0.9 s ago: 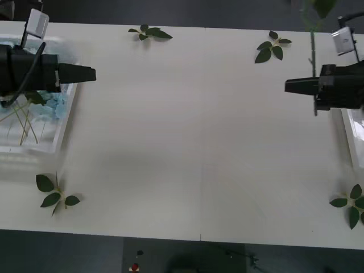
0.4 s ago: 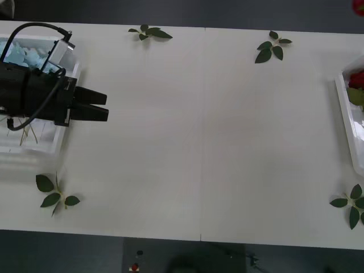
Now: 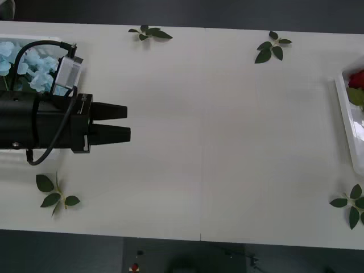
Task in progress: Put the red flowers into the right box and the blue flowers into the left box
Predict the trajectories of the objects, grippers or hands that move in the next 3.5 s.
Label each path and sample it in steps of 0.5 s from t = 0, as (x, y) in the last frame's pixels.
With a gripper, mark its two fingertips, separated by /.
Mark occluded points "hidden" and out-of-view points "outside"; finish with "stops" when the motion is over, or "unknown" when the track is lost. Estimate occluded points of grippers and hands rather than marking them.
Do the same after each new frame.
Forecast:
red rose with stem: hidden hidden (350, 88) (336, 96) stops
robot's left gripper: (128, 133)/(126, 113) (130, 117)/(124, 93) (129, 115)/(122, 92) stops
robot's right gripper: outside outside outside outside (305, 115)/(304, 102) (279, 123)/(277, 105) (257, 128)/(258, 105) (250, 120)/(250, 96)

